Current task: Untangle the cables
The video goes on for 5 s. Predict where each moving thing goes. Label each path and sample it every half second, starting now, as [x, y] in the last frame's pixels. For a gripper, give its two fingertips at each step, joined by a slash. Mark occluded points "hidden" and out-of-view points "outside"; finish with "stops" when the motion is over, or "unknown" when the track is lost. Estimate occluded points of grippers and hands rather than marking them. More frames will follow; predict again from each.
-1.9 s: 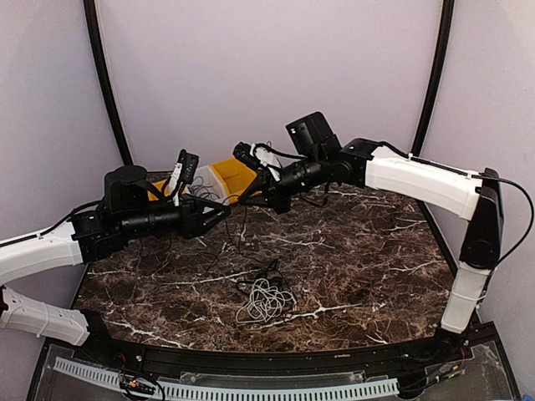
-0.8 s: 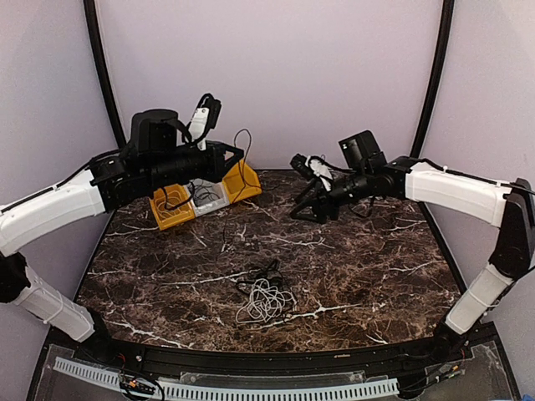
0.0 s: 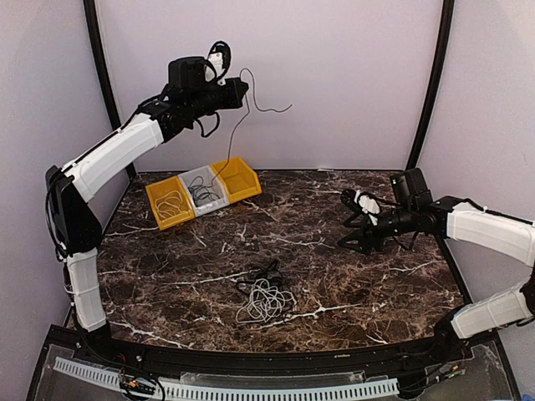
short thin black cable: [247, 121] [236, 124] [217, 161] [232, 149] [241, 146] [238, 155] [238, 161] [235, 168] [230, 168] [233, 173] [236, 175]
robot's left gripper: [246, 87]/[246, 87] [229, 92]/[229, 92] [221, 139]/[222, 139] [231, 147]/[231, 147] [240, 114]/[241, 114] [238, 135]/[239, 135] [237, 140]/[237, 140] [228, 155]/[228, 155] [221, 154]/[222, 154] [227, 171]/[228, 171] [230, 170]/[235, 169]

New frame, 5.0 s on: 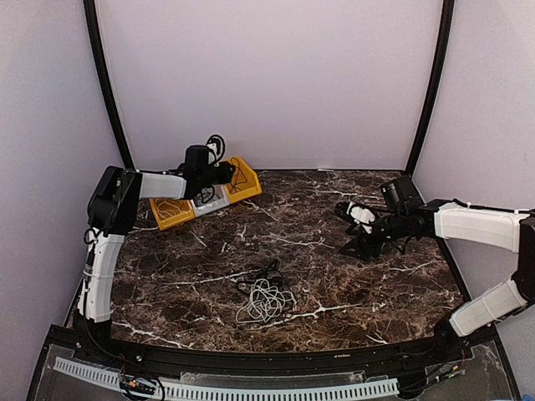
thick black cable: [262, 278] [262, 278] [262, 278] [262, 278] [261, 277] [261, 275] [266, 255] [269, 238] [279, 209] [299, 167] [300, 196]
long thin black cable: [280, 297] [280, 297] [280, 297] [280, 297] [280, 297] [280, 297] [281, 293] [283, 292] [287, 289] [297, 284] [296, 283]
robot's left gripper: [229, 170]/[234, 169] [223, 159]/[231, 157] [242, 143]/[251, 144] [253, 221]/[260, 228] [234, 216]/[244, 220] [221, 204]/[232, 205] [226, 202]/[234, 205] [256, 201]/[263, 215] [271, 222]/[276, 228] [291, 247]/[295, 250] [259, 235]/[267, 240]
robot's right gripper: [341, 251]/[348, 232] [341, 251]/[348, 233] [342, 250]/[348, 231] [333, 242]/[337, 223] [286, 263]/[285, 246] [274, 265]/[274, 260] [274, 226]/[274, 225] [276, 202]/[276, 201] [279, 163]/[280, 163] [311, 96]/[311, 96] [309, 144]/[310, 144]

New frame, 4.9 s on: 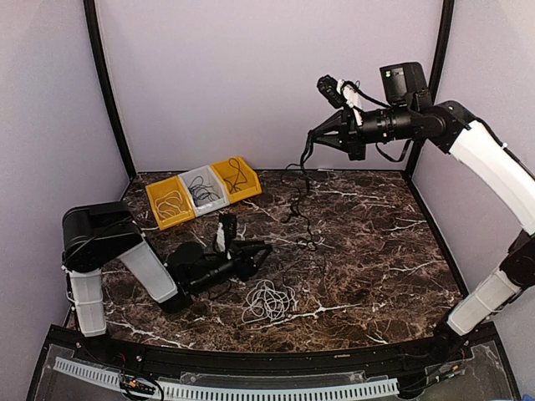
thick black cable: [301, 193] [295, 214] [294, 223] [292, 227] [280, 231] [265, 192] [253, 122] [268, 146] [269, 176] [262, 160] [251, 160]
long thin black cable: [296, 282] [293, 284] [292, 285] [291, 285] stops
robot's left gripper: [264, 243]/[271, 247] [270, 203]/[282, 212] [289, 200]/[299, 206] [297, 206]/[298, 207] [277, 195]/[277, 195] [269, 194]/[270, 194] [258, 82]/[259, 82] [263, 95]/[264, 95] [271, 133]/[272, 133] [258, 129]/[259, 129] [251, 121]/[252, 121]
robot's right gripper: [310, 137]/[311, 136] [303, 166]/[303, 166] [296, 175]/[296, 174] [293, 190]/[295, 182] [298, 252]/[302, 233] [297, 265]/[297, 264] [303, 262]/[303, 262] [308, 262]/[312, 252] [331, 236]/[340, 215] [343, 242]/[353, 223] [346, 240]/[357, 221]

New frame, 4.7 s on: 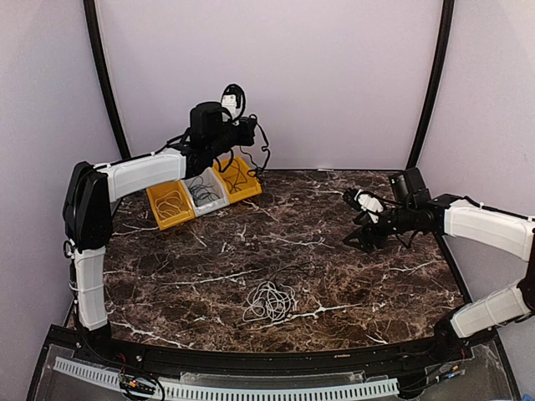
thick black cable: [257, 155] [247, 164] [237, 171] [239, 175] [240, 175] [239, 175] [237, 175] [238, 177] [238, 179] [238, 179] [233, 177]
robot's left gripper: [255, 122]/[256, 122] [240, 121]/[241, 121] [233, 148]/[234, 148] [240, 161]/[240, 161] [242, 162]/[243, 161] [226, 165]/[233, 162] [221, 148]/[230, 144] [245, 155]/[257, 154] [246, 163]/[259, 162] [240, 166]/[250, 165] [236, 174]/[240, 173]

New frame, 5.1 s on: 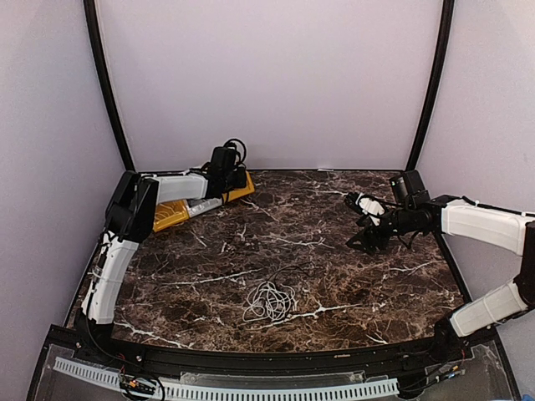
long thin black cable: [287, 285] [287, 285] [287, 285] [287, 285] [288, 276] [287, 239] [289, 228] [289, 229] [270, 211] [248, 197] [212, 129]
white cable: [269, 302] [269, 302] [269, 302] [269, 302] [269, 301] [270, 295] [273, 286] [273, 284] [272, 279] stops
robot's left gripper: [236, 175]/[238, 175] [228, 170]/[229, 170] [229, 167]/[239, 168] [243, 219]/[257, 227] [249, 238]/[262, 248] [274, 232]/[287, 245] [286, 221]/[295, 230] [289, 223]/[290, 224] [262, 196]/[262, 196] [240, 197]/[241, 197] [204, 146]/[205, 146]
robot's right gripper: [348, 244]/[358, 224] [348, 244]/[358, 224] [338, 260]/[346, 241] [314, 278]/[320, 262] [312, 259]/[312, 259] [307, 197]/[308, 196] [306, 187]/[306, 186] [306, 193]/[306, 184] [293, 240]/[299, 226] [271, 264]/[275, 253] [272, 270]/[273, 268]

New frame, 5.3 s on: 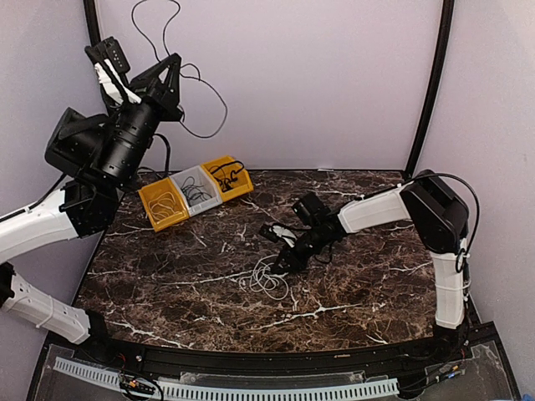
long thin black cable: [184, 69] [240, 77] [241, 105] [246, 122] [233, 126] [229, 139] [234, 157] [233, 162] [226, 158] stops
robot's left gripper: [178, 57]/[179, 57] [222, 58]/[223, 58] [235, 94]/[236, 94] [245, 128]/[246, 128] [224, 114]/[225, 114] [221, 130]/[221, 131] [225, 149]/[226, 149] [223, 165]/[223, 165] [205, 148]/[206, 148] [203, 147]/[204, 147] [219, 156]/[220, 156]
robot's right gripper: [273, 272]/[273, 271] [280, 268]/[283, 258] [319, 247]/[323, 229] [356, 244]/[366, 221] [359, 246]/[370, 225] [358, 248]/[369, 227] [358, 249]/[368, 229] [357, 251]/[367, 231] stops

